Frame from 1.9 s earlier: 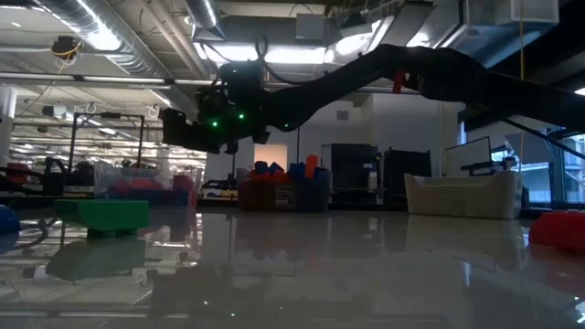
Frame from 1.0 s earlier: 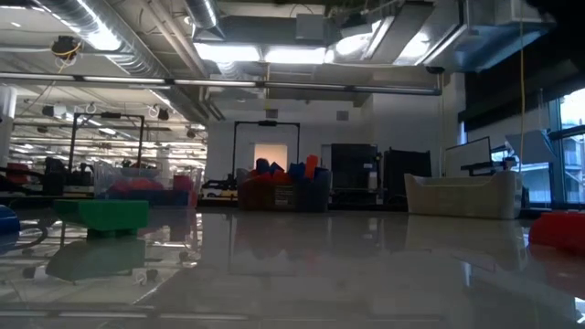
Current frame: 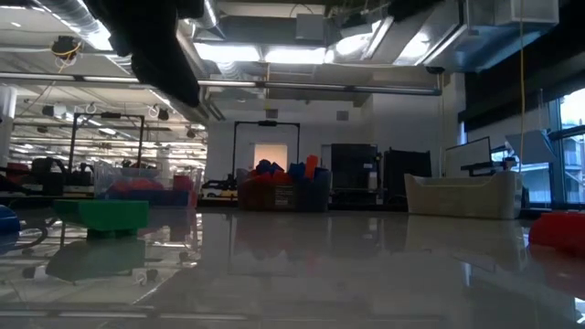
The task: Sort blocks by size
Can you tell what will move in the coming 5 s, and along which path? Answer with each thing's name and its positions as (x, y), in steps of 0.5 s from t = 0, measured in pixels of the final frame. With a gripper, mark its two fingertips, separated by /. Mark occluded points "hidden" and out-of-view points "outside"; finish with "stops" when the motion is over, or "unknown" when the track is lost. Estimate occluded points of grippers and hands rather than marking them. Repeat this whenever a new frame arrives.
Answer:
green block: (101, 218) (101, 218) (101, 218) (101, 218) (101, 218) (101, 218) (101, 218) (101, 218) (101, 218) (109, 212) (160, 147)
robot's left gripper: (198, 103)/(197, 92) (193, 117)/(193, 102) (193, 45)/(188, 11) (143, 97)/(127, 85) (143, 125)/(132, 114) (142, 141)/(127, 127) (112, 180)/(123, 176) (120, 197)/(131, 192) (123, 210)/(134, 207) (122, 227)/(124, 230) (181, 173)/(181, 168)
robot's right gripper: (384, 9)/(390, 16) (437, 37)/(424, 64) (446, 62)/(425, 88) (444, 64)/(424, 89) (448, 71)/(426, 94) (454, 70)/(428, 94) (458, 69)/(430, 94) (460, 68)/(430, 94) (460, 69)/(430, 95) (461, 70)/(431, 95) (460, 65)/(431, 95)

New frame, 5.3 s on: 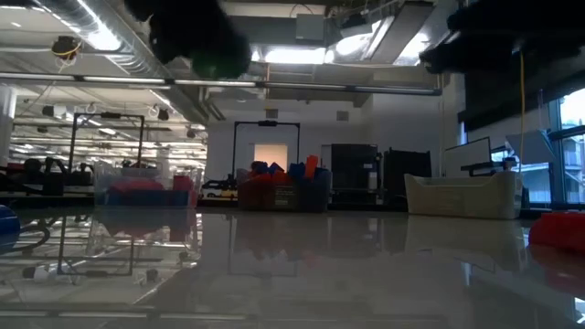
green block: (218, 62) (212, 11) (215, 11) (216, 11) (216, 11) hidden hidden hidden (389, 69) (420, 113) (438, 139)
robot's left gripper: (235, 79)/(238, 68) outside outside outside outside outside outside (213, 82)/(216, 59) (201, 99)/(201, 74) (201, 94)/(199, 69) (201, 94)/(199, 68)
robot's right gripper: (451, 34)/(423, 67) outside outside outside outside outside outside (321, 36)/(332, 17) (369, 70)/(376, 54) (422, 141)/(430, 133) (432, 151)/(447, 145)

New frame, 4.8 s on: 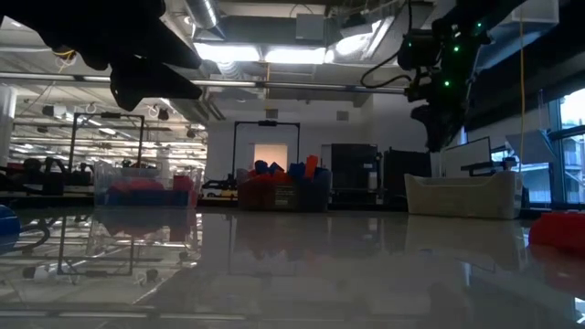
red block: (559, 231) (559, 231) (559, 231) (559, 231) (559, 231) (557, 231) (536, 206) (490, 163) (461, 122) (460, 115) (467, 142)
robot's right gripper: (431, 150)/(442, 145) (435, 153)/(450, 145) (455, 131)/(457, 136) (565, 122)/(515, 133) outside/(535, 190) outside/(554, 239) outside/(549, 232) (502, 167)/(487, 157) (463, 123)/(460, 115) (463, 113)/(468, 108) (463, 130)/(475, 126)

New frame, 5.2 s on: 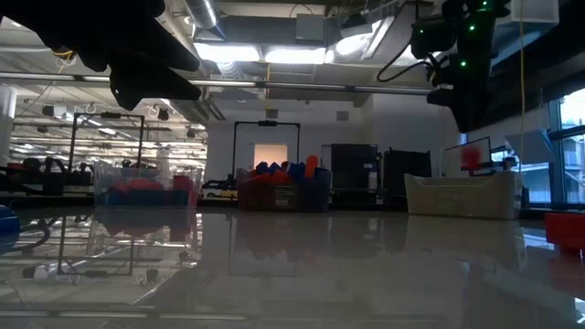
red block: (571, 231) (571, 231) (571, 231) (571, 231) (571, 231) (572, 231) (573, 223) (548, 178) (494, 124) (460, 130) (459, 152)
robot's right gripper: (462, 131)/(476, 126) (458, 129)/(472, 122) (443, 106)/(453, 108) (521, 109)/(538, 130) (582, 190)/outside (583, 253)/outside outside (555, 196)/(563, 198) (489, 132)/(498, 128) (451, 136)/(460, 131) (450, 160)/(464, 152)

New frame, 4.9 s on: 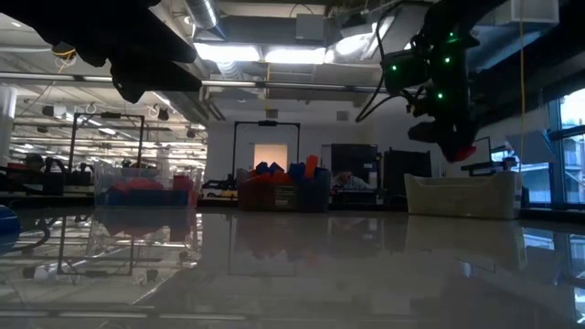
blue block: (5, 221) (5, 221) (5, 221) (5, 221) (5, 221) (7, 221) (32, 145) (143, 63) (184, 35) (190, 27) (190, 26)
robot's left gripper: (201, 86)/(195, 62) (203, 85)/(198, 63) (199, 33)/(175, 10) (74, 117)/(27, 100) (13, 184)/outside outside (2, 184)/outside (158, 72)/(129, 45) (203, 52)/(184, 16) (193, 46)/(171, 6) (192, 51)/(171, 12)
robot's right gripper: (450, 160)/(462, 152) (445, 156)/(460, 146) (396, 118)/(412, 117) (383, 106)/(398, 112) (377, 152)/(393, 151) (376, 152)/(392, 150) (360, 141)/(373, 141) outside (243, 3)/outside (171, 42)/(173, 16) (168, 35)/(168, 15)

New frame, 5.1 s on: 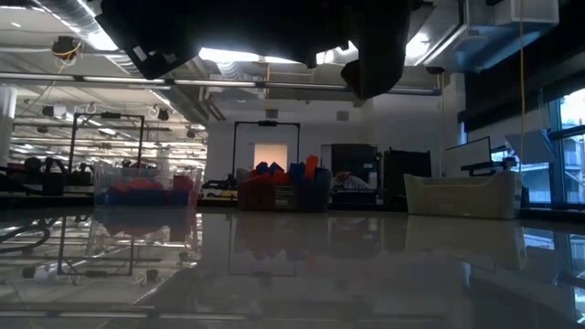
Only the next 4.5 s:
blue block: (190, 26) (202, 29) (209, 32) (243, 43) (324, 68) (399, 103) (443, 144) hidden hidden hidden
robot's left gripper: (192, 51)/(172, 12) (217, 55)/(204, 20) (212, 51)/(195, 12) (202, 55)/(178, 4) (158, 80)/(136, 61) (139, 111)/(118, 96) (147, 112)/(127, 100) (156, 104)/(137, 92) (227, 72)/(220, 65) (224, 52)/(223, 51)
robot's right gripper: (167, 34)/(167, 14) (157, 6)/outside (165, 34)/(163, 15) (183, 54)/(181, 40) (300, 61)/(298, 54) (385, 107)/(385, 103) (442, 156)/(445, 153) (448, 163)/(456, 157) (396, 107)/(397, 108) (412, 76)/(412, 76)

